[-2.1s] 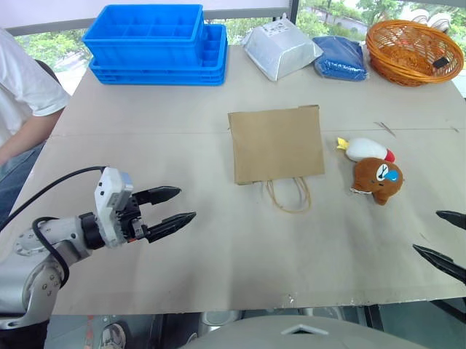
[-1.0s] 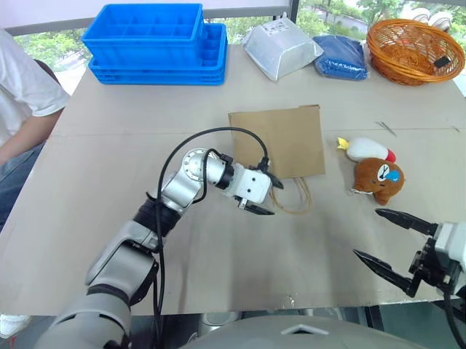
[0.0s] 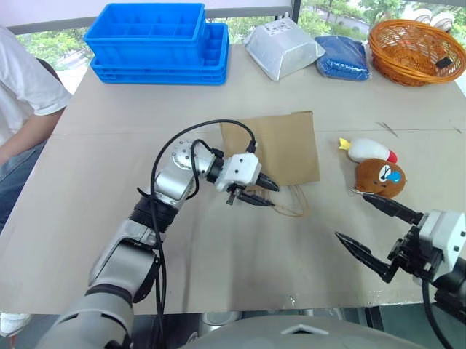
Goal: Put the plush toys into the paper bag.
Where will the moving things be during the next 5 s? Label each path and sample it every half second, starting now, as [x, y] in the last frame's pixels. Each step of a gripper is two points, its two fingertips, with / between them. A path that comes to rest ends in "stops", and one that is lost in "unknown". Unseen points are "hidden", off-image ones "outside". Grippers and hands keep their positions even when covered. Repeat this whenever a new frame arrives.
brown paper bag: [270, 151] [269, 151] [280, 147] [264, 145] [262, 142] [264, 139] [266, 142] [264, 142] [260, 137] stops
brown bear plush: [378, 179] [378, 179] [376, 179] [378, 179] [378, 179] [378, 179] [368, 164] [327, 138] [266, 149] [303, 141] [278, 150]
left gripper: [280, 190]/[275, 206] [282, 196]/[282, 198] [299, 138]/[299, 141] [296, 116]/[296, 119] [257, 94]/[259, 97] [266, 105]/[267, 108] [276, 111]/[277, 114] [275, 112]/[276, 115] [269, 113]/[269, 116] [265, 116]/[265, 119] [272, 111]/[273, 114]
right gripper: [361, 195]/[334, 232] [367, 203]/[339, 239] [314, 169]/[302, 182] [271, 167]/[269, 170] [292, 156]/[281, 168] [346, 148]/[325, 170] [372, 158]/[358, 172] [337, 138]/[329, 144] [272, 141]/[268, 152] [315, 130]/[304, 151] [289, 142]/[279, 159]

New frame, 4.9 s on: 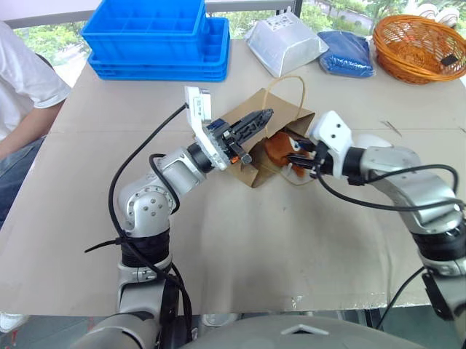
brown paper bag: [264, 137] [255, 137] [257, 136] [255, 138] [250, 139] [239, 135] [236, 136] [235, 137] [235, 137] [232, 141] [218, 153]
brown bear plush: [285, 151] [251, 145] [248, 144] [249, 146] [246, 146] hidden [236, 141] [236, 141] hidden hidden hidden
white rocket plush: [371, 145] [372, 146] [372, 146] [370, 145] [302, 146] [251, 148] [273, 153] [277, 163] [270, 155] [256, 149] [244, 158]
left gripper: [272, 110]/[273, 113] [272, 114]/[272, 117] [264, 113]/[265, 116] [270, 114]/[271, 117] [269, 113]/[270, 116] [261, 112]/[261, 115] [258, 114]/[258, 116] [256, 113]/[257, 116] [258, 113]/[258, 116] [260, 114]/[261, 117] [263, 116]/[264, 119]
right gripper: [295, 142]/[286, 157] [264, 138]/[251, 164] [327, 121]/[305, 156] [371, 139]/[359, 153] [317, 136]/[309, 152] [255, 133]/[248, 160] [280, 136]/[270, 165] [297, 143]/[286, 166] [284, 144]/[277, 158] [264, 139]/[262, 151] [246, 147]/[245, 164]

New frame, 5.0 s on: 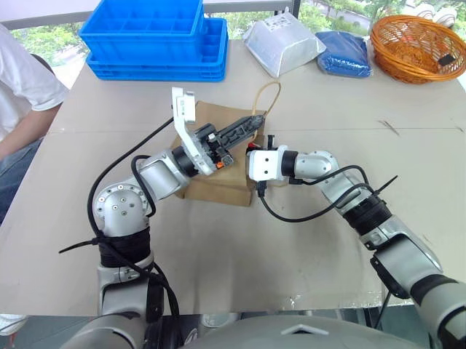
brown paper bag: [218, 153] [218, 153] [215, 153] [219, 151] [249, 142] [278, 133] [284, 131] [280, 131] [288, 123] [294, 120] [300, 119]
white rocket plush: [244, 158] [243, 164] [240, 164] [242, 158] [259, 145] [276, 131] [279, 127] [275, 125] [278, 120] hidden hidden
left gripper: [263, 116]/[264, 119] [243, 128]/[243, 131] [233, 127]/[234, 130] [227, 123]/[228, 126] [237, 108]/[237, 111] [246, 93]/[247, 95] [214, 110]/[225, 124] [233, 131]/[244, 151] [249, 136]/[263, 159] [256, 131]/[267, 144] [265, 127]/[269, 129]
right gripper: [246, 147]/[245, 164] [270, 140]/[262, 172] [301, 154]/[284, 167] [285, 151]/[284, 153] [294, 140]/[293, 142] [303, 128]/[302, 131] [345, 145]/[332, 173] [278, 161]/[277, 167] [251, 153]/[250, 158] [266, 157]/[262, 167] [285, 160]/[277, 177]

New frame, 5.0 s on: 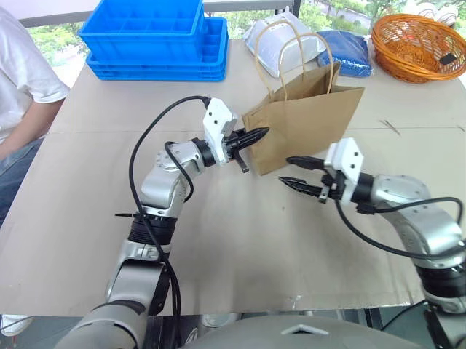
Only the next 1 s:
brown paper bag: [300, 119] [272, 172] [267, 174]
left gripper: [265, 127]/[269, 129] [233, 158]/[237, 166] [217, 148]/[230, 181]
right gripper: [285, 160]/[277, 177] [353, 180]/[333, 219] [382, 191]/[360, 233]

